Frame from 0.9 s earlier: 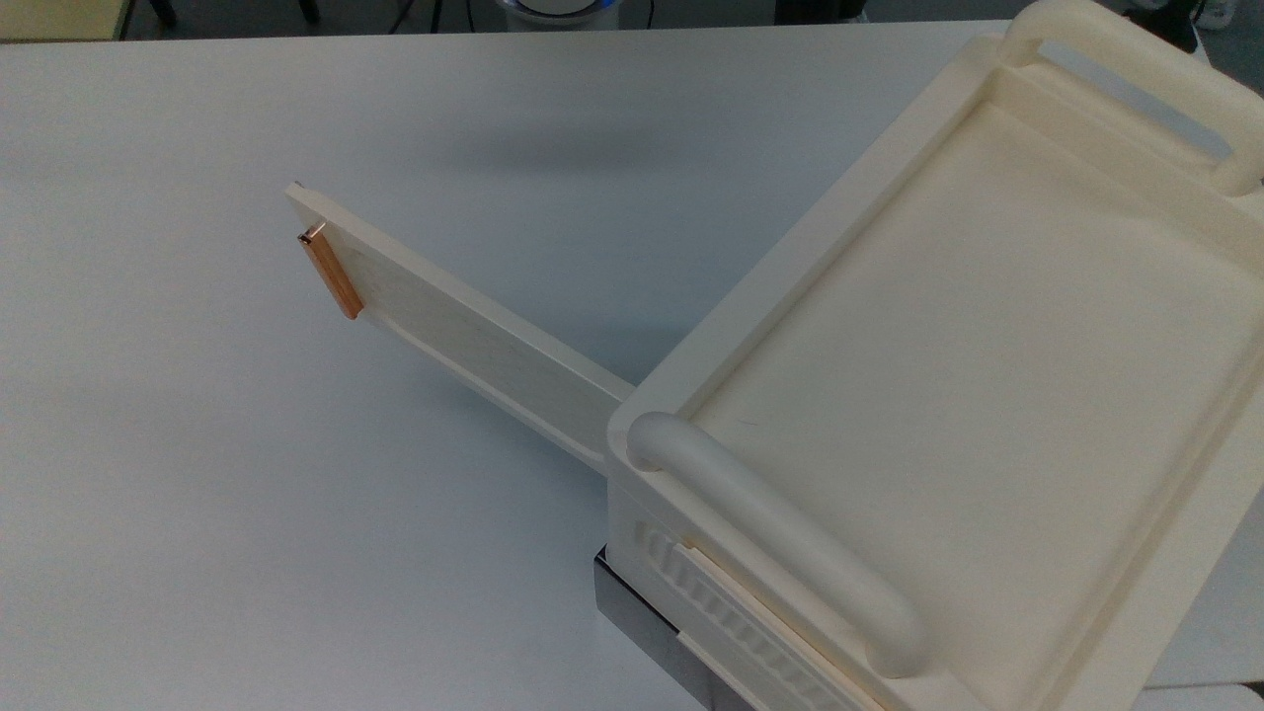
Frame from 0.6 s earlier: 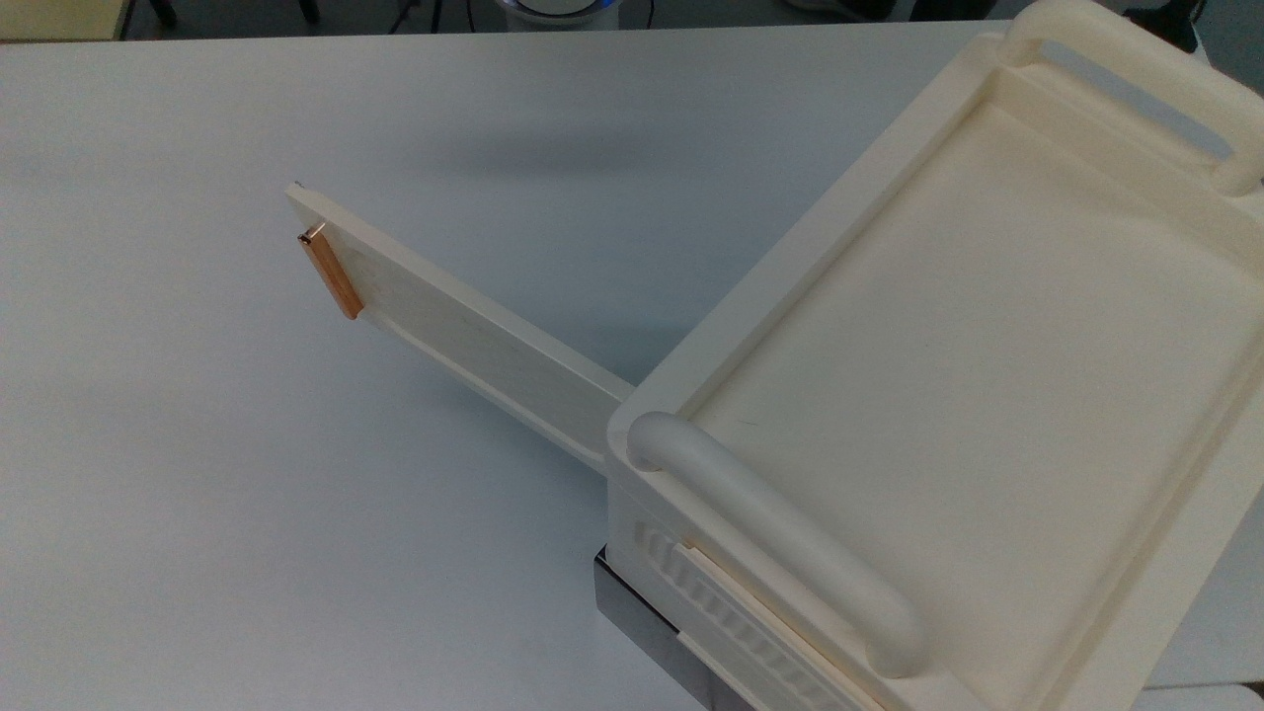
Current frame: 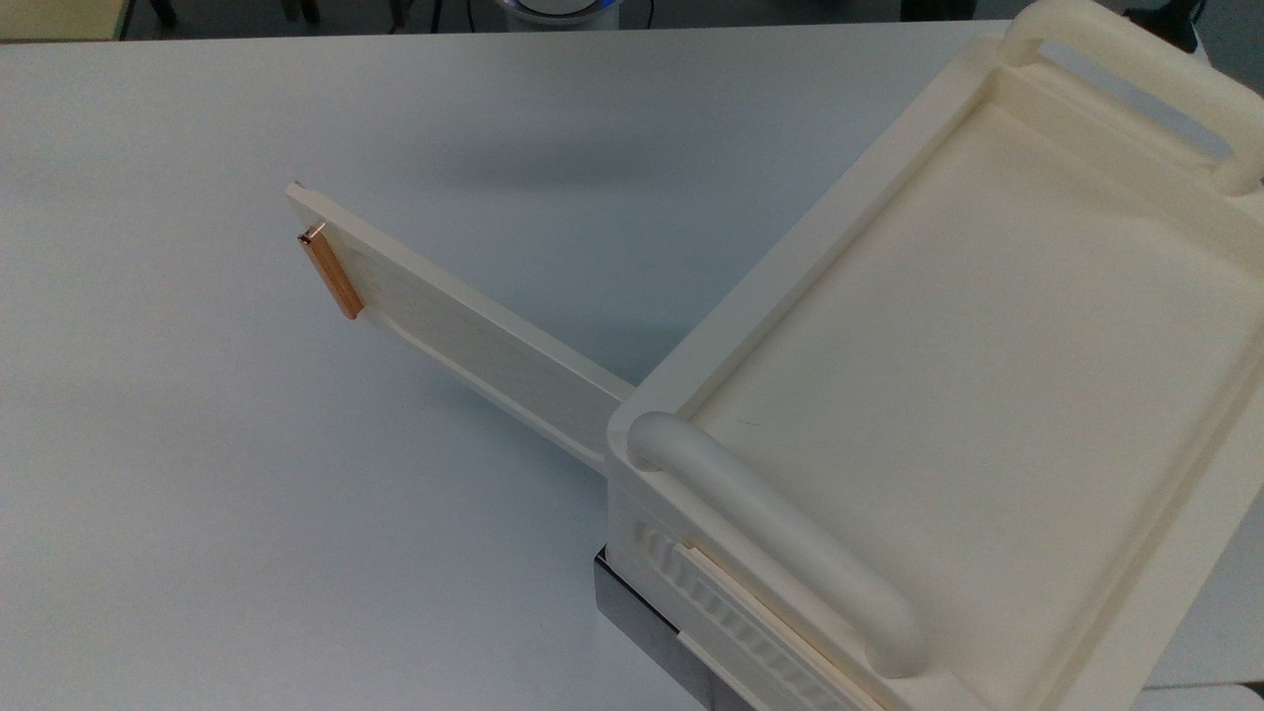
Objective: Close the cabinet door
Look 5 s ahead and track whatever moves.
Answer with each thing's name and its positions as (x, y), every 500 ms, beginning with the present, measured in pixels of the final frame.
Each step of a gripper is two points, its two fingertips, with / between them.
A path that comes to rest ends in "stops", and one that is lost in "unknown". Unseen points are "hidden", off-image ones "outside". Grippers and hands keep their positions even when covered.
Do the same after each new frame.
cream cabinet door with copper handle: (484, 350) (484, 350) (484, 350) (484, 350) (487, 345) (510, 319) (566, 278) (654, 259) (717, 270) (764, 295) hidden
gripper: (298, 12)/(400, 19) (283, 86)/(292, 87) (183, 186)/(184, 186) (172, 341)/(173, 341) (259, 389)/(260, 389) (340, 320)/(340, 320) (458, 254)/(459, 254) (599, 235)/(600, 235) (697, 284)/(698, 284) (768, 290)/(769, 290) (799, 291)/(800, 290)

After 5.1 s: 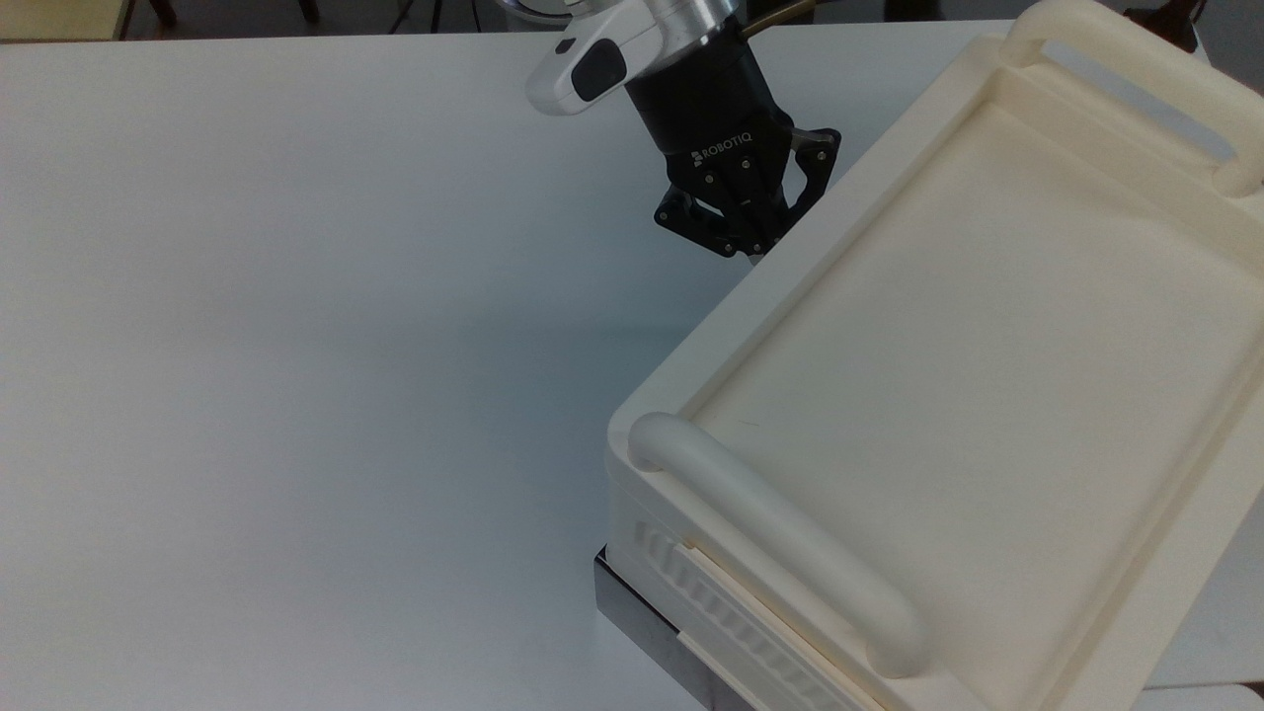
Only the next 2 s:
gripper: (798, 289)/(799, 288) (618, 176)/(622, 175) (426, 6)/(518, 4) outside unknown

